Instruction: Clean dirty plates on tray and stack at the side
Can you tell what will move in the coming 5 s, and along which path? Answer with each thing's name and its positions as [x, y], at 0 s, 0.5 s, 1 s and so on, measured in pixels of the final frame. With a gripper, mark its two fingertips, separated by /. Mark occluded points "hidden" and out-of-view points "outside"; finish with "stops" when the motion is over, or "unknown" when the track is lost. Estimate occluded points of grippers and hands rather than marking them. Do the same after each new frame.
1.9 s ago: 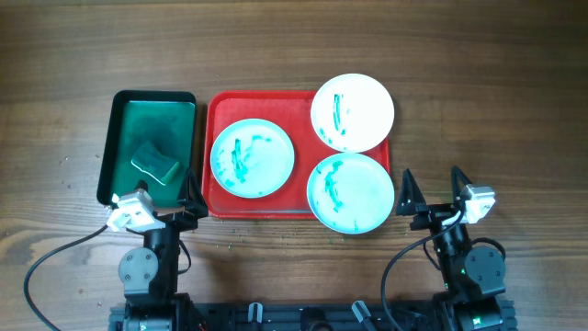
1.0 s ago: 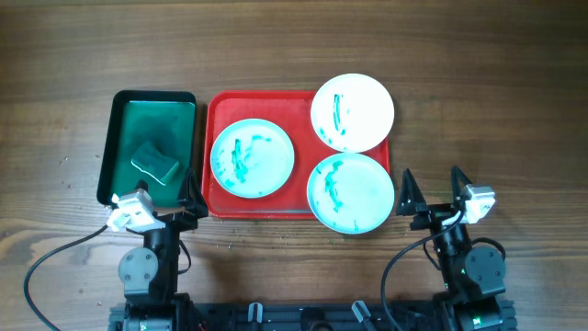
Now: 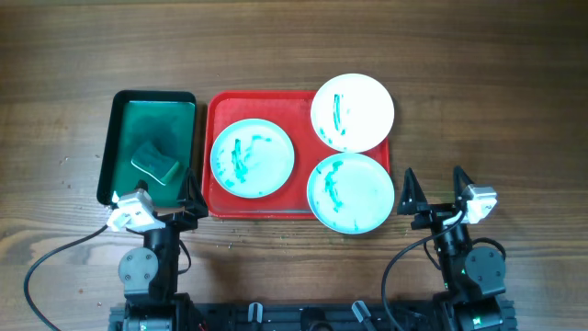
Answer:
robot's left gripper: [145, 180]/[187, 170] [145, 181]/[187, 170] [127, 151]/[174, 138] [134, 117]/[183, 98] [137, 121]/[180, 93] [133, 132]/[169, 105] [144, 146]/[162, 133] [147, 164]/[157, 150] [155, 163]/[163, 151] [154, 161]/[160, 150] [161, 163]/[161, 162]
robot's right gripper: [409, 169]/[454, 167] [407, 168]/[454, 162] [376, 120]/[423, 103] [311, 105]/[348, 82] [278, 141]/[298, 135] [287, 151]/[295, 149] [289, 149]/[289, 149] [287, 150]/[288, 150] stops

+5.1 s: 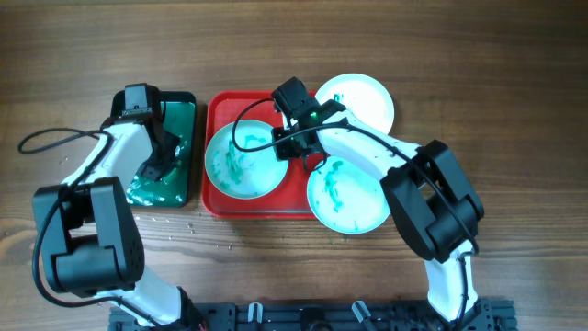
green sponge: [160, 163] [194, 131] [225, 140] [257, 149] [244, 160] [269, 152] [241, 156] [257, 142] [257, 138] [196, 139] [136, 135]
pale green plate: [246, 159] [256, 158] [256, 158] [256, 157] [254, 158] [257, 157] [254, 157] [254, 155] [254, 153] [256, 152] [267, 145]
robot's left gripper: [161, 163]/[161, 163] [195, 129]/[195, 129] [236, 142]/[236, 142] [262, 150]/[262, 150] [236, 164]/[237, 164] [273, 144]/[273, 144] [241, 169]/[241, 169] [245, 130]/[245, 130] [246, 138]/[246, 138] [186, 115]/[186, 115] [127, 124]/[127, 124]
robot's right gripper: [284, 149]/[284, 149] [295, 153]/[295, 153] [292, 149]/[293, 149] [294, 149]/[294, 149] [292, 149]/[292, 149] [293, 147]/[294, 147] [290, 149]/[290, 149] [292, 147]/[292, 147] [292, 147]/[292, 147] [293, 148]/[293, 148] [310, 127]/[310, 127]

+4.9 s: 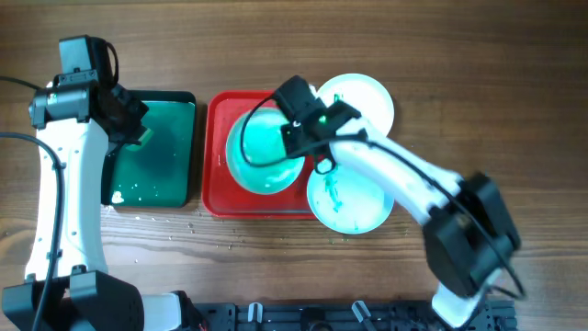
green sponge: [136, 135] [136, 135] [137, 137] [163, 129] [210, 114] [215, 116] [215, 122] [215, 124] [206, 124] [201, 129] [211, 142]
pale green plate: [266, 151] [271, 124] [269, 117] [290, 138] [402, 103] [439, 139] stops
pale blue plate: [350, 193] [350, 193] [350, 193] [350, 193] [350, 193] [350, 193] [350, 193] [351, 194] [313, 177] [270, 161] [259, 162]
robot's left gripper: [127, 125]/[127, 125] [127, 124]/[127, 124] [127, 125]/[128, 125] [157, 115]/[157, 115] [209, 102]/[209, 102] [212, 103]/[212, 103] [211, 112]/[211, 112] [211, 112]/[211, 112] [209, 111]/[209, 111] [183, 117]/[183, 117] [183, 119]/[183, 119]
robot's right gripper: [304, 138]/[304, 138] [316, 100]/[316, 100] [294, 113]/[294, 112] [321, 112]/[321, 112] [463, 114]/[463, 114] [473, 154]/[483, 162] [408, 161]/[422, 168] [389, 201]/[395, 202] [379, 185]/[379, 185] [300, 158]/[300, 158] [287, 154]/[295, 154]

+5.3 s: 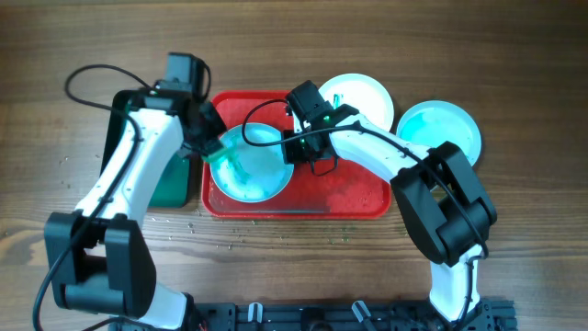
green sponge: [217, 149] [236, 165] [241, 156] [246, 157] [248, 163] [232, 175] [252, 164] [242, 155] [241, 150] [259, 163] [250, 155]
robot's left gripper: [209, 138]/[210, 138] [238, 164]/[238, 164] [244, 148]/[244, 148] [234, 168]/[234, 168] [242, 157]/[242, 157] [234, 178]/[234, 178] [257, 166]/[257, 166] [231, 160]/[231, 159] [239, 143]/[239, 143] [267, 174]/[268, 174] [244, 150]/[244, 150]

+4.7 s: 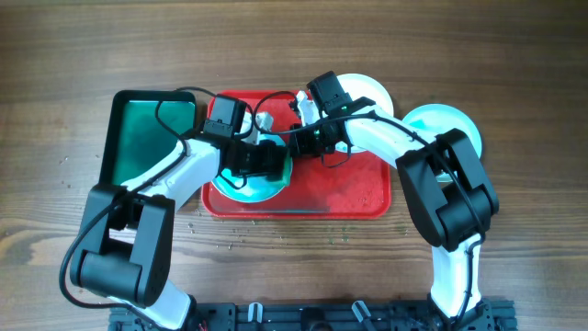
green sponge: [277, 164] [232, 149] [208, 138] [184, 127] [171, 122] stops
pale blue plate: [251, 163] [248, 163] [260, 140] [271, 118] [276, 95] [264, 141] [304, 133] [419, 138] [440, 147] stops
robot's left gripper: [281, 165]/[281, 165] [221, 148]/[221, 148] [167, 105]/[167, 105] [164, 109]/[164, 109] stops
robot's right gripper: [285, 153]/[286, 153] [285, 153]/[285, 153] [290, 159]/[290, 159] [312, 124]/[312, 124] [303, 102]/[303, 102] [295, 106]/[295, 106] [320, 120]/[320, 120] [491, 144]/[492, 144] [460, 130]/[477, 146] [372, 116]/[388, 118] [386, 94]/[401, 93]

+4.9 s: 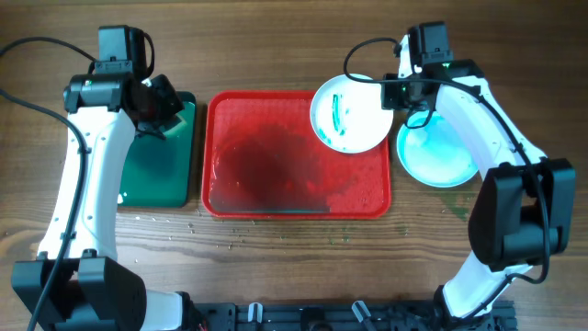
green sponge: [171, 122] [171, 122] [173, 121] [182, 126] [220, 149] [250, 161] [271, 163] [270, 152] [264, 147] [259, 149] [254, 151]
white plate: [352, 113] [348, 115] [307, 137] [273, 154] [265, 155] [264, 156] [263, 150] [261, 151] [261, 152] [259, 154] [257, 155]
robot's left gripper: [165, 111]/[165, 111] [165, 111]/[165, 111] [165, 111]/[165, 111] [175, 112]/[176, 112] [224, 144]/[224, 144] [244, 155]/[244, 155] [274, 161]/[274, 161] [251, 144]/[251, 144] [260, 141]/[260, 141] [256, 142]/[256, 142] [251, 146]/[251, 146]
robot's right gripper: [385, 95]/[401, 96] [387, 112]/[387, 112] [343, 124]/[343, 124] [306, 151]/[314, 151] [304, 152]/[304, 152] [302, 152]/[302, 152] [302, 150]/[302, 150] [300, 151]/[300, 151] stops

